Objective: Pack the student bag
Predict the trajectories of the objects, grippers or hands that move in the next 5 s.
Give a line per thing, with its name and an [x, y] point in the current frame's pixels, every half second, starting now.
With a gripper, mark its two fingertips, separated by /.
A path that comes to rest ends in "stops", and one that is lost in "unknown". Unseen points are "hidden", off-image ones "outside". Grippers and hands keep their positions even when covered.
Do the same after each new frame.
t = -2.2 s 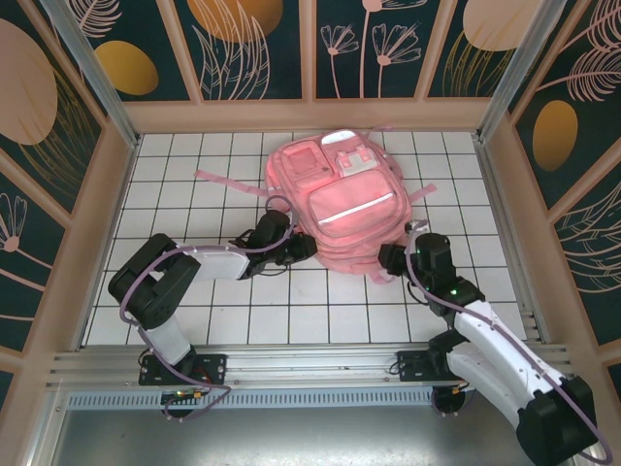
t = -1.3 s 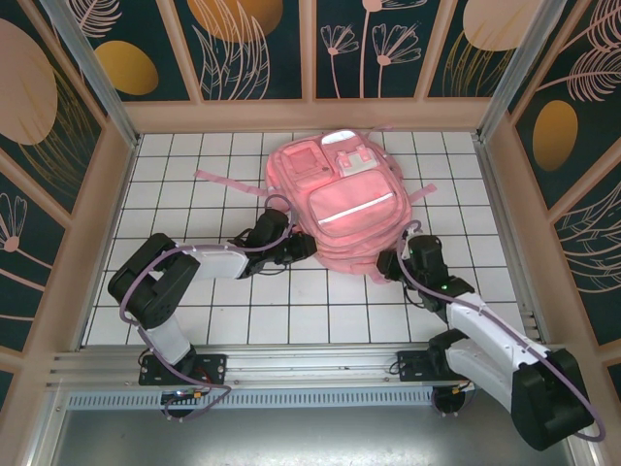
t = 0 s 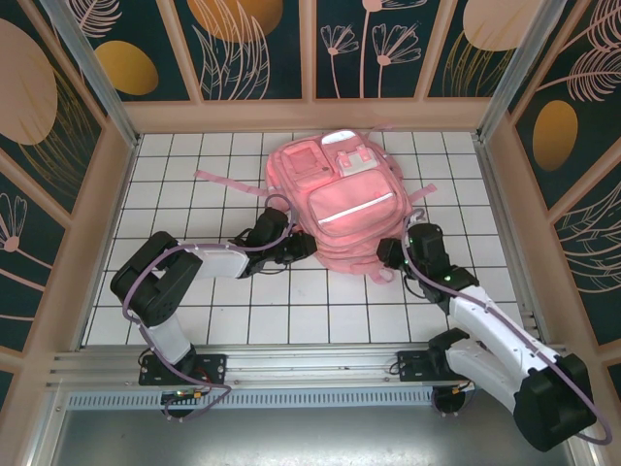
robot's right gripper: [381, 244]/[389, 246] [383, 248]/[391, 250] [376, 247]/[384, 249] [372, 249]/[376, 250] [341, 262]/[347, 262] [313, 262]/[318, 262] [374, 233]/[386, 235] [374, 247]/[386, 251] [375, 258]/[388, 263] [370, 255]/[379, 258] [370, 248]/[371, 249]

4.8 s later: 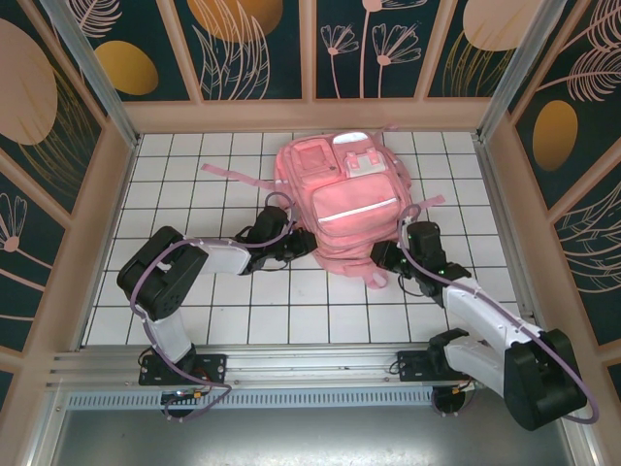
pink backpack: [343, 203] [342, 201] [340, 199] [336, 196] [328, 190] [325, 187] stops
robot's left gripper: [314, 245]/[317, 243] [307, 244]/[312, 242] [301, 240]/[312, 237] [293, 245]/[308, 239] [273, 224]/[289, 217] [281, 246]/[295, 245] [275, 242]/[290, 241] [271, 238]/[286, 237] [241, 228]/[255, 223] [245, 234]/[259, 230] [249, 237]/[263, 233]
robot's right gripper: [372, 249]/[375, 250] [353, 243]/[361, 246] [359, 226]/[371, 228] [379, 224]/[388, 228] [352, 218]/[352, 219] [337, 217]/[337, 217] [335, 211]/[344, 219] [328, 205]/[343, 208] [306, 213]/[319, 200] [307, 213]/[320, 199] [312, 196]/[313, 196]

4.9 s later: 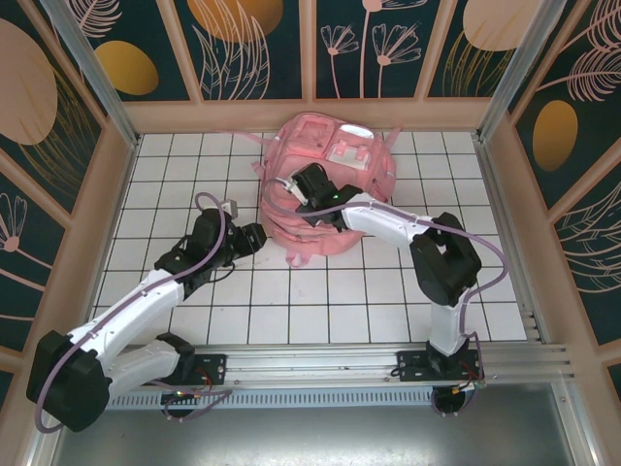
pink backpack: [327, 185] [324, 181] [323, 181] [323, 181] [323, 182] [323, 182] [326, 183] [337, 184] [339, 185] stops
robot's left gripper: [248, 236]/[261, 232] [261, 237]/[275, 234] [285, 221]/[298, 221] [294, 223]/[309, 224] [298, 227]/[304, 228] [296, 226]/[297, 226] [292, 225]/[292, 225] [323, 234]/[324, 235] [338, 236]/[339, 236] [341, 235]/[341, 235] [344, 237]/[344, 237]
robot's right gripper: [313, 201]/[313, 201] [320, 173]/[321, 172] [321, 173]/[321, 173] [320, 173]/[321, 173] [320, 174]/[321, 174] [322, 177]/[323, 177] [318, 174]/[331, 169] [353, 235]/[366, 247] [354, 228]/[362, 241] [360, 217]/[368, 231] [365, 221]/[365, 221]

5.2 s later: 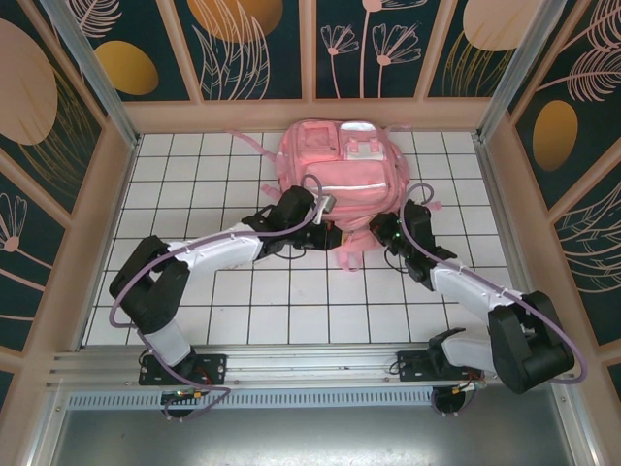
robot's left gripper: [342, 239]/[342, 239] [335, 245]/[343, 245] [340, 249]/[352, 251] [344, 248]/[356, 250] [349, 249]/[361, 251] [352, 251]/[362, 252] [352, 251]/[361, 252] [351, 253]/[362, 255] [355, 256]/[355, 256] [349, 255]/[349, 255] [338, 252]/[348, 253]
robot's right gripper: [374, 220]/[374, 220] [379, 223]/[379, 224] [377, 224]/[378, 224] [379, 223]/[379, 224] [372, 245]/[373, 245] [364, 245]/[364, 245] [361, 246]/[361, 246] [360, 249]/[360, 249] [357, 248]/[357, 249] [358, 250]/[358, 251] [378, 245]/[378, 246]

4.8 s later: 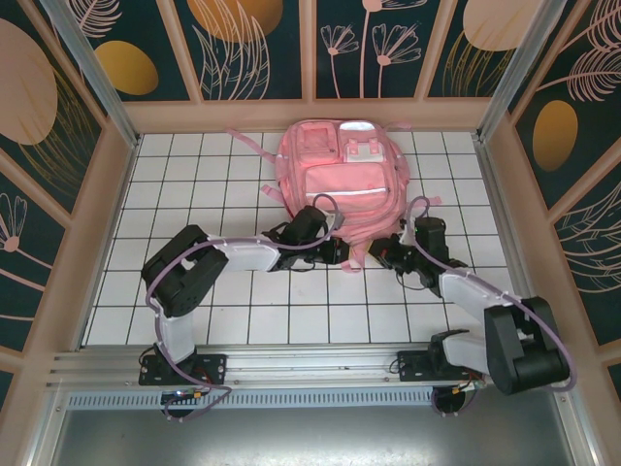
robot's left gripper: [346, 252]/[348, 252] [343, 252]/[356, 252] [343, 253]/[356, 252] [346, 252]/[353, 252] [349, 251]/[350, 251] [350, 249]/[351, 250] [337, 249]/[338, 249] [315, 240]/[316, 240] [316, 235]/[317, 235] [326, 241]/[326, 241] [320, 235]/[320, 235]
robot's right gripper: [367, 248]/[367, 248] [387, 239]/[387, 240] [390, 239]/[391, 239] [389, 240]/[389, 241] [385, 237]/[391, 243] [372, 231]/[377, 239] [377, 233]/[378, 234] [393, 224]/[393, 224] [394, 203]/[408, 217] [355, 221]/[364, 238] [365, 224]/[366, 225]

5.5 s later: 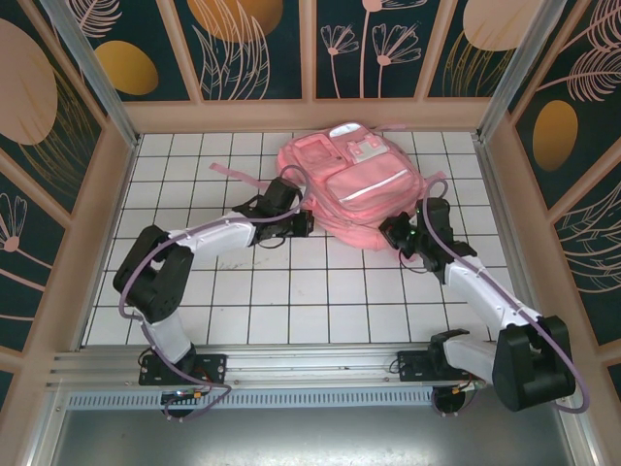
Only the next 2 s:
robot's left gripper: [308, 223]/[309, 223] [262, 203]/[292, 200] [191, 198]/[228, 192] [152, 236]/[187, 222] [155, 225]/[189, 215]
robot's right gripper: [382, 227]/[382, 227] [359, 226]/[379, 238] [398, 178]/[435, 182] [447, 208]/[480, 221] [424, 220]/[454, 227]

